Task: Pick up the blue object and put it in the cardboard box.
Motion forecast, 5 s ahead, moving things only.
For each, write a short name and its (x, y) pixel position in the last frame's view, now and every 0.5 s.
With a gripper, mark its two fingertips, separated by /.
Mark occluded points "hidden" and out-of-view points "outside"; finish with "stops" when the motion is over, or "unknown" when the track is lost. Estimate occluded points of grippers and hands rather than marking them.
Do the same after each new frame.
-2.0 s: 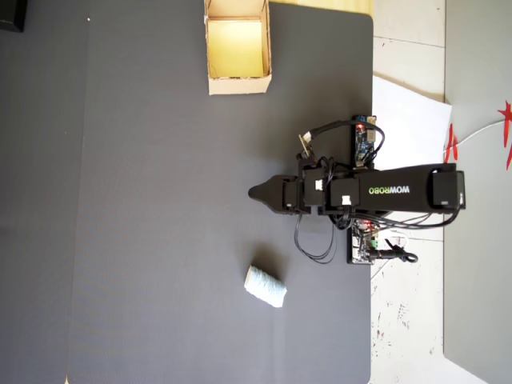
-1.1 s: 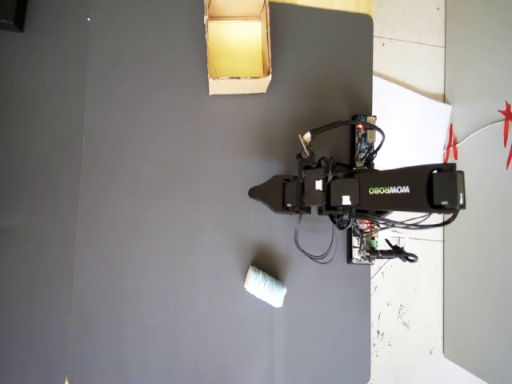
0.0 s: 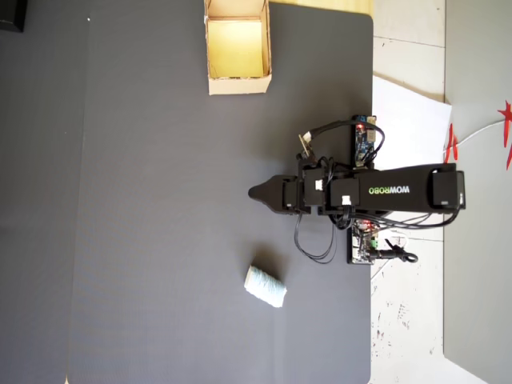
black robot gripper: (249, 193)/(252, 193) (249, 193)/(252, 193) (249, 193)/(252, 193) (249, 193)/(252, 193) (249, 193)/(252, 193) (249, 193)/(252, 193) (249, 193)/(252, 193) (256, 236)/(260, 233) (261, 270)/(268, 260) (263, 298)/(275, 278) (256, 302)/(273, 278)

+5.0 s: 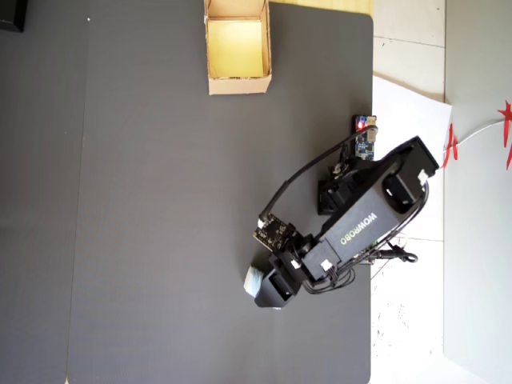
light blue yarn spool: (265, 286) (262, 285) (253, 253) (243, 208) (238, 115) (234, 79) (230, 43) (227, 22) stops
black robot gripper: (256, 302)/(273, 278) (254, 299)/(268, 280) (245, 264)/(258, 252) (234, 213)/(246, 209) (230, 109)/(240, 123) (230, 92)/(239, 111) (230, 75)/(238, 100) (226, 119)/(235, 138) (242, 182)/(246, 183) (249, 187)/(252, 187) (249, 187)/(252, 187)

